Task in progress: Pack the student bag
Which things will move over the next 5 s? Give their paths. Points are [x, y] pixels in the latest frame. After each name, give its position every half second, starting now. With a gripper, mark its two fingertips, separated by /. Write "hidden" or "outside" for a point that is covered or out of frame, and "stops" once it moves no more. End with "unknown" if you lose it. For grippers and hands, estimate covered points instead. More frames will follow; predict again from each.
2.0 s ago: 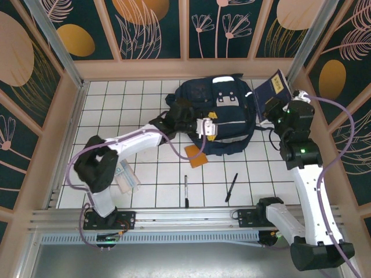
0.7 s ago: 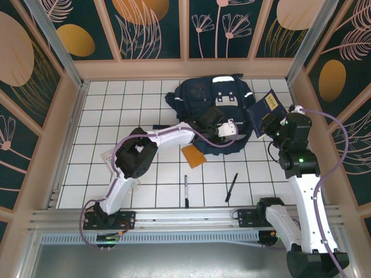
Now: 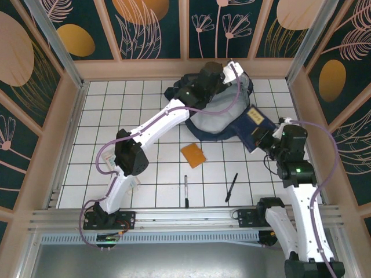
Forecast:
navy blue backpack: [214, 107] [215, 110] [216, 114] [217, 118] [217, 118] [218, 119] [217, 119] [217, 119] [217, 119] [214, 118] [206, 116]
dark blue book with yellow label: [253, 128] [231, 117] [220, 111] [212, 107] [212, 107] [213, 108] hidden hidden hidden hidden hidden
robot's left gripper: [232, 73]/[232, 73] [236, 79]/[236, 79] [242, 87]/[242, 87] [243, 91]/[243, 91] [241, 88]/[241, 88] [238, 96]/[238, 96] [222, 106]/[230, 119] [174, 102]/[190, 100] [176, 113]/[191, 108] [186, 118]/[187, 118] [175, 134]/[175, 134]
robot's right gripper: [256, 131]/[257, 133] [232, 116]/[232, 118] [221, 104]/[220, 105] [219, 101]/[216, 106] [224, 105]/[218, 116] [239, 118]/[236, 131] [253, 127]/[256, 137] [206, 136]/[216, 143] [197, 144]/[209, 149] [214, 139]/[224, 145] [213, 126]/[223, 131]

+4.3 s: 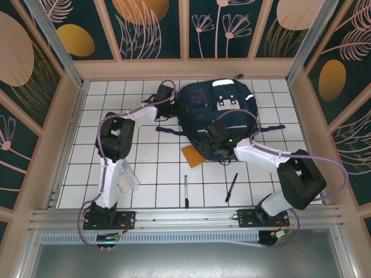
navy blue backpack: [217, 119] [209, 117] [201, 115] [193, 114] [193, 113] [193, 113] [193, 112] [188, 110] [184, 108] [178, 109] [176, 110]
orange wallet: [193, 155] [193, 156] [193, 157] [192, 158] [192, 158] [192, 158] [192, 159] [189, 161] [186, 164] stops
robot's left gripper: [183, 116]/[190, 113] [179, 129]/[179, 129] [173, 135]/[173, 135] [174, 136]/[174, 136] [172, 135]/[172, 135] [172, 135]/[172, 135] [173, 133]/[173, 133] [162, 123]/[162, 123] [151, 124]/[159, 118] [157, 147]/[164, 136] [155, 140]/[162, 128]
robot's right gripper: [207, 144]/[217, 149] [216, 135]/[226, 139] [208, 117]/[217, 122] [174, 140]/[182, 143] [173, 139]/[179, 142] [177, 139]/[177, 139] [186, 143]/[186, 143] [197, 146]/[197, 146] [177, 145]/[177, 145] [164, 150]/[164, 150] [162, 151]/[162, 151]

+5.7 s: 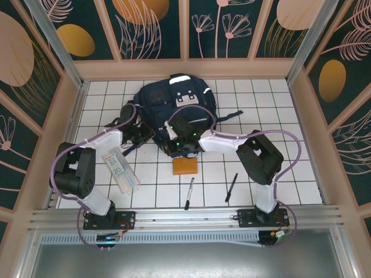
navy blue backpack: [176, 111] [176, 107] [168, 111] [167, 114] [166, 114] [169, 112] [173, 109] [170, 111] [169, 112] [171, 112] [173, 110]
robot's left gripper: [158, 138]/[158, 138] [154, 124]/[154, 124] [140, 143]/[149, 134] [145, 149]/[151, 137] [149, 147]/[149, 147] [146, 136]/[146, 136] [138, 119]/[145, 114] [141, 147]/[150, 136] [148, 142]/[150, 138] [150, 140]/[150, 140] [155, 141]/[155, 141]
robot's right gripper: [167, 149]/[167, 149] [191, 144]/[191, 144] [164, 148]/[164, 148] [152, 150]/[152, 150] [157, 151]/[157, 151] [191, 142]/[191, 142] [183, 142]/[183, 142] [159, 147]/[159, 147] [156, 151]/[156, 151] [178, 150]/[178, 150] [196, 140]/[196, 140]

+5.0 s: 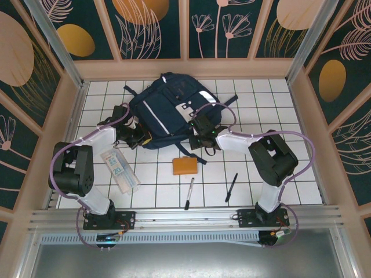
navy blue backpack: [173, 110] [176, 110] [177, 110] [177, 110] [178, 111] [179, 112] stops
robot's left gripper: [155, 141]/[155, 141] [162, 129]/[169, 126] [179, 118]/[192, 123] [179, 130]/[192, 135] [187, 133]/[187, 133] [197, 118]/[197, 118] [200, 119]/[200, 119] stops
robot's right gripper: [196, 140]/[196, 140] [209, 127]/[216, 129] [222, 112]/[233, 119] [228, 113]/[240, 124] [223, 117]/[234, 126] [213, 108]/[222, 115] [212, 112]/[216, 117] [209, 113]/[214, 119] [209, 120]/[213, 123] [210, 120]/[215, 122] [209, 122]/[212, 123]

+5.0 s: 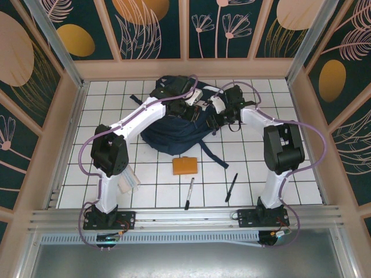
navy blue backpack: [180, 114] [181, 114] [182, 115] [184, 115] [187, 115] [189, 114] [190, 112] stops
robot's left gripper: [201, 120]/[201, 120] [200, 117]/[200, 117] [201, 116]/[201, 116] [203, 117]/[203, 117] [208, 112]/[208, 112] [209, 111]/[209, 111] [195, 111]/[203, 112] [185, 140]/[193, 139] [183, 141]/[193, 138] [186, 135]/[195, 133] [190, 141]/[198, 139]
robot's right gripper: [209, 122]/[212, 123] [209, 122]/[210, 122] [197, 132]/[197, 132] [191, 135]/[192, 135] [183, 139]/[183, 139] [181, 143]/[184, 146] [198, 135]/[205, 129] [200, 133]/[204, 123] [199, 130]/[199, 130] stops

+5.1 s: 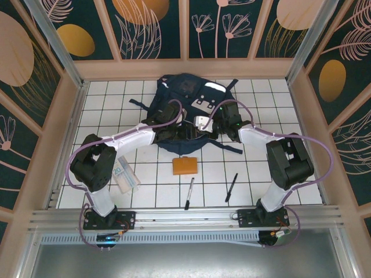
navy blue backpack: [191, 112] [191, 112] [192, 113] [192, 113] [193, 113] [193, 113] [195, 115] [197, 118] [197, 118] [199, 118] [202, 118]
robot's left gripper: [190, 141]/[198, 139] [191, 140]/[192, 140] [186, 143]/[195, 142] [186, 144]/[195, 142] [189, 145]/[192, 145] [178, 136]/[178, 136] [173, 131]/[173, 131] [180, 130]/[180, 130] [179, 131]/[179, 131] [174, 129]/[174, 129] [178, 128]/[178, 128]
robot's right gripper: [198, 128]/[198, 128] [199, 128]/[199, 128] [200, 128]/[200, 128] [200, 128]/[200, 128] [200, 128]/[200, 128] [202, 127]/[202, 127] [203, 129]/[208, 121] [190, 130]/[194, 124] [186, 132]/[193, 124] [193, 130]/[193, 130] [198, 133]/[204, 125]

